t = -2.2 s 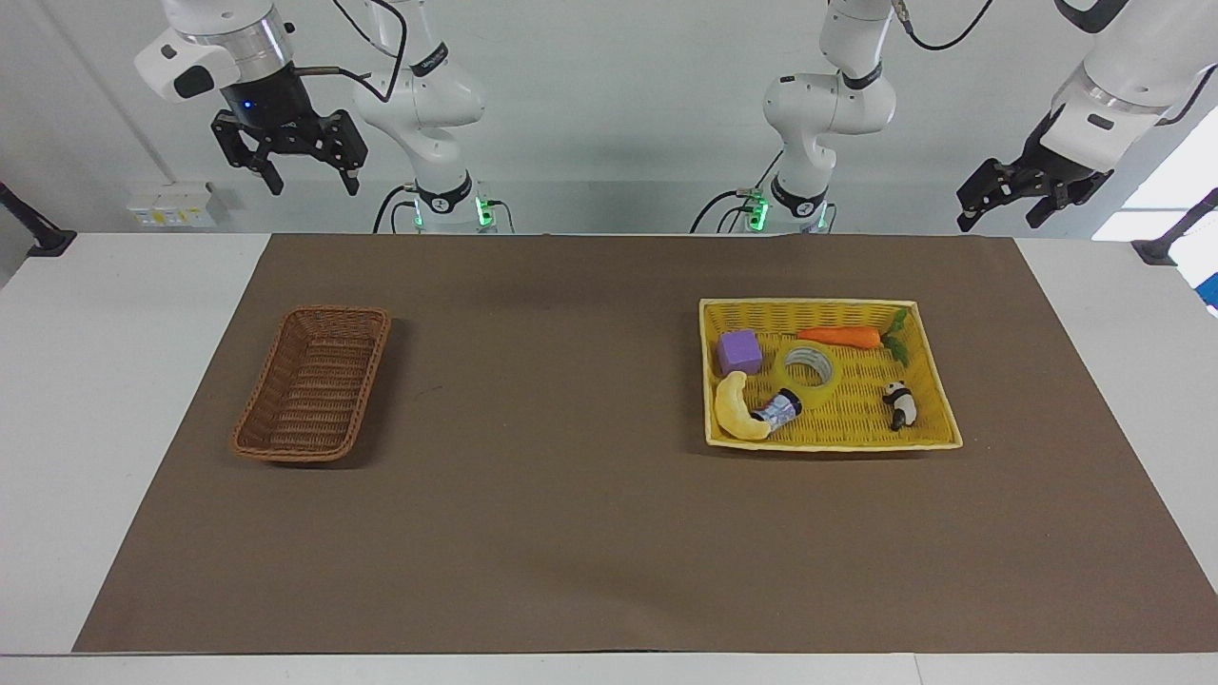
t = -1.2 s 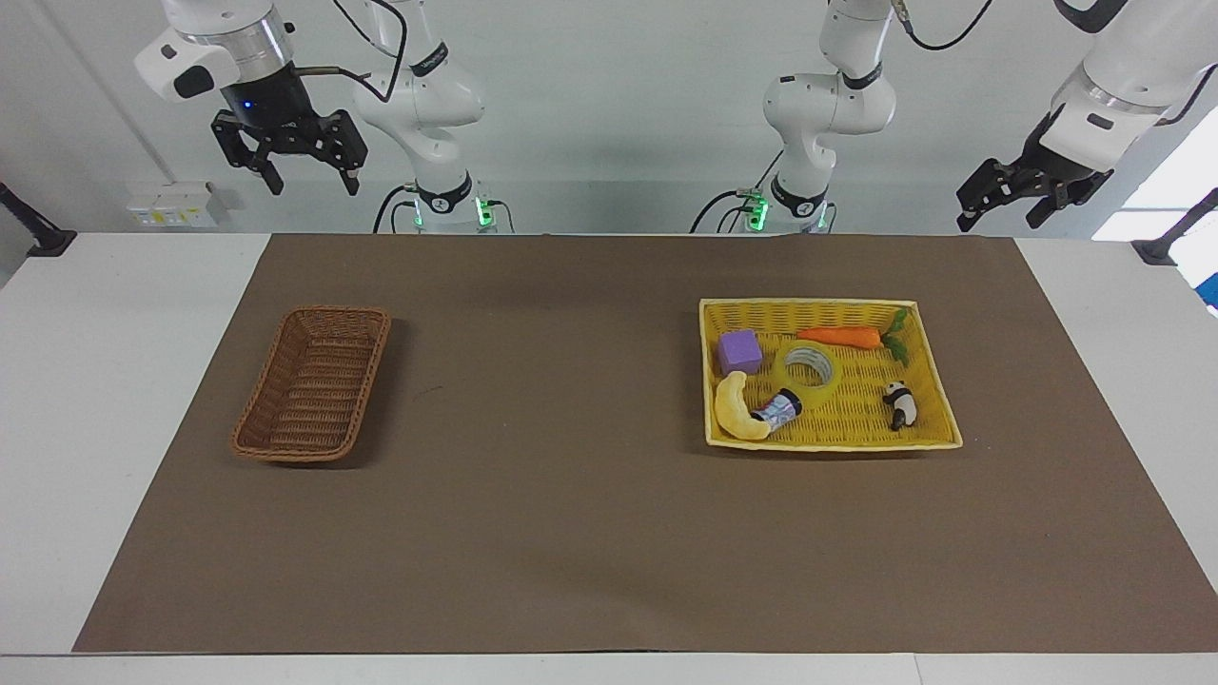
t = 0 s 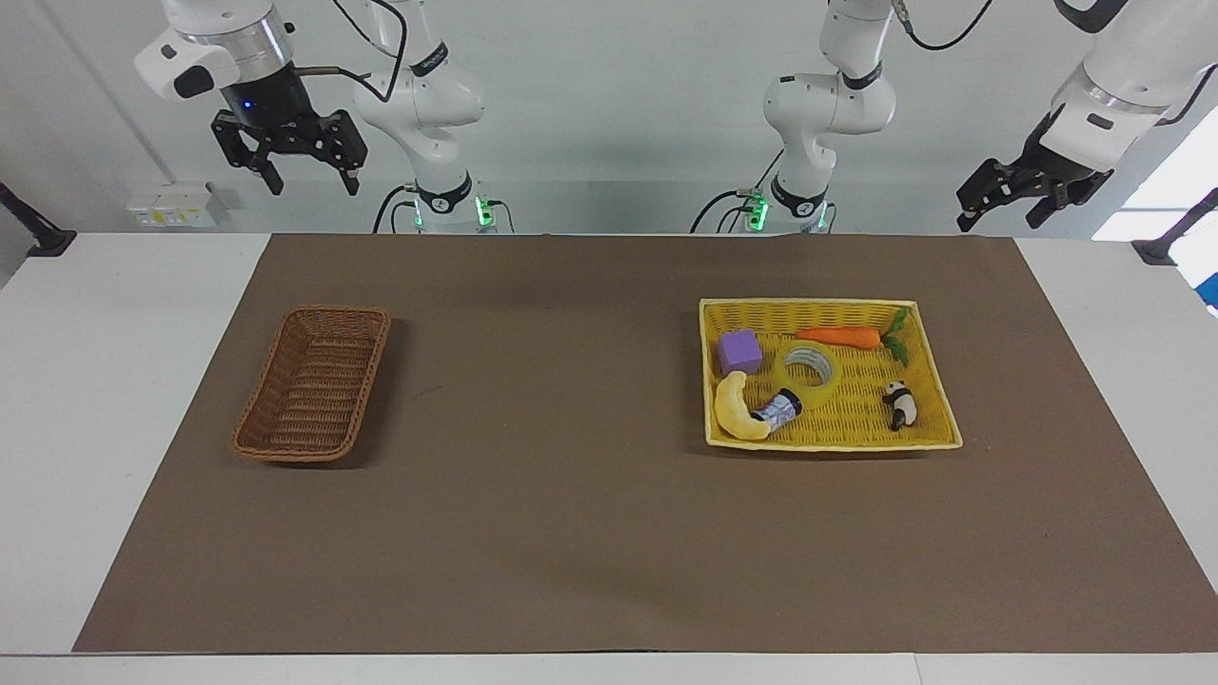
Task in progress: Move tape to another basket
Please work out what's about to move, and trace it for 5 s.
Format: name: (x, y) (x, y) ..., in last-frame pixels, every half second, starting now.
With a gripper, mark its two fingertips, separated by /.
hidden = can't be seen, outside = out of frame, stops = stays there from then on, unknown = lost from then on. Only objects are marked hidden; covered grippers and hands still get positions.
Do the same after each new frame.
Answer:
yellow tape roll: (807, 371) (807, 371) (807, 371) (807, 371) (807, 371) (807, 371) (807, 371) (807, 372) (811, 362) (810, 339) (714, 315)
robot's left gripper: (968, 226)/(1032, 222) (968, 227)/(1032, 223) (951, 261)/(1011, 257) (917, 300)/(972, 297) (872, 352)/(925, 353) (820, 368)/(860, 370) (805, 368)/(838, 367) (808, 373)/(830, 372) (833, 369)/(844, 368) (831, 342)/(843, 342) (731, 319)/(743, 319)

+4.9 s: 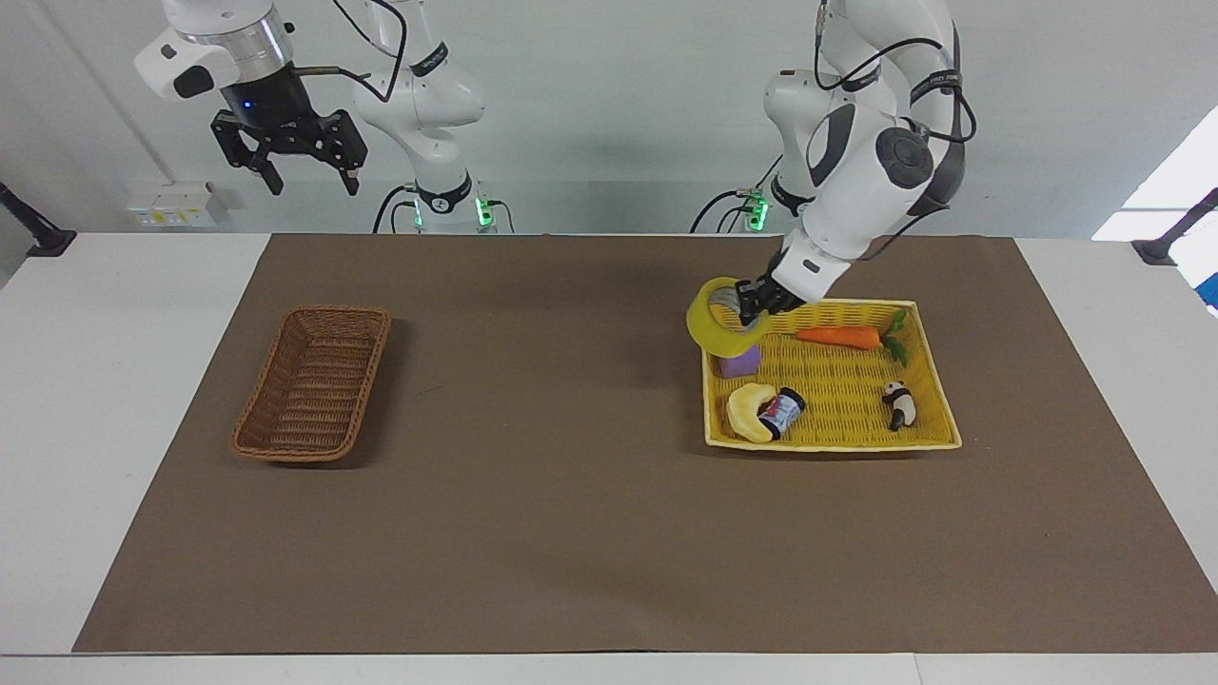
yellow tape roll: (725, 318) (660, 300) (625, 287) (603, 277) (580, 268) (569, 265) (561, 270) (516, 295) (431, 330) (360, 348) (307, 366)
robot's left gripper: (745, 323)/(757, 322) (671, 306)/(682, 307) (639, 295)/(650, 296) (617, 286)/(628, 287) (592, 273)/(603, 275) (582, 275)/(593, 277) (579, 274)/(590, 276) (572, 260)/(606, 266) (617, 261)/(658, 262) (743, 312)/(783, 300) (858, 324)/(909, 321)
robot's right gripper: (281, 188)/(351, 189) (295, 178)/(366, 170) (389, 226)/(446, 203) (483, 274)/(527, 248) (532, 288)/(570, 269) (535, 279)/(572, 258) (549, 274)/(571, 262) (539, 285)/(547, 282) (451, 319)/(451, 319) (386, 338)/(386, 338) (319, 359)/(319, 359)

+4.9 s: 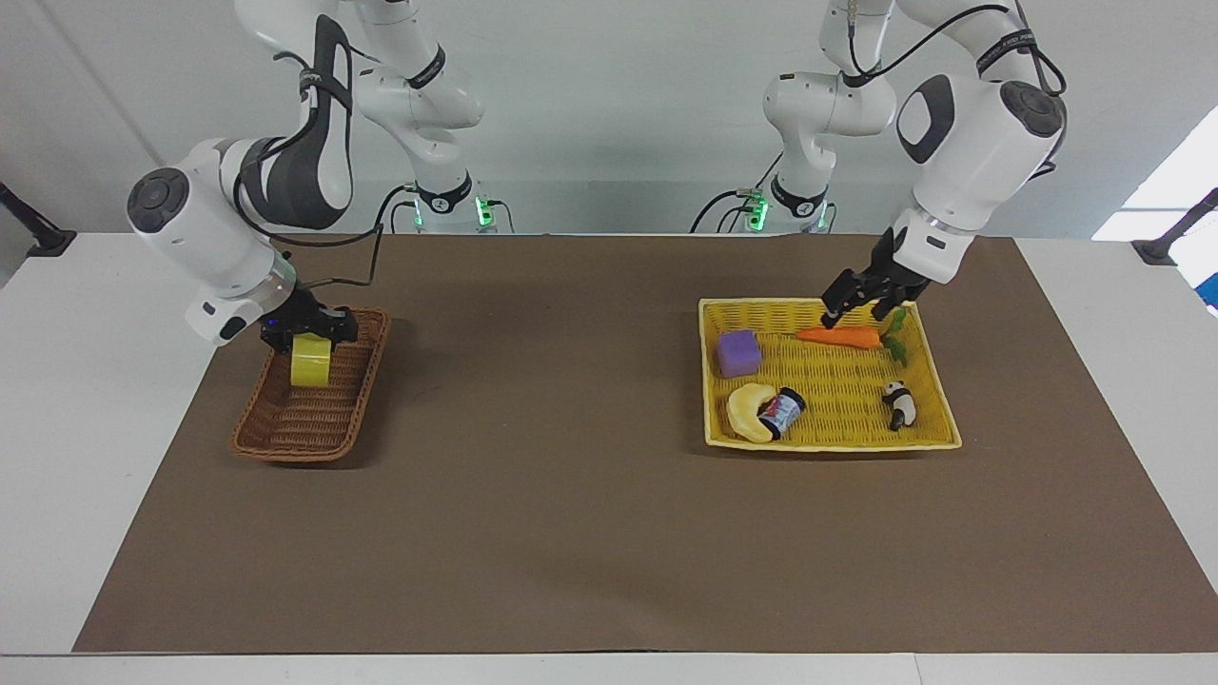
yellow tape roll: (310, 360) (298, 382) (306, 388) (324, 382) (333, 377) stops
robot's left gripper: (828, 325)/(874, 318) (904, 300)/(963, 299) (930, 273)/(997, 275) (959, 257)/(1028, 259) (965, 241)/(1035, 242) stops
robot's right gripper: (336, 349)/(336, 349) (316, 374)/(316, 374) (325, 377)/(325, 377) (309, 379)/(345, 374) (298, 369)/(357, 360) (308, 302)/(373, 301) (277, 217)/(347, 221) (284, 208)/(353, 211) (278, 212)/(347, 216) (257, 201)/(329, 205) (267, 200)/(338, 203)

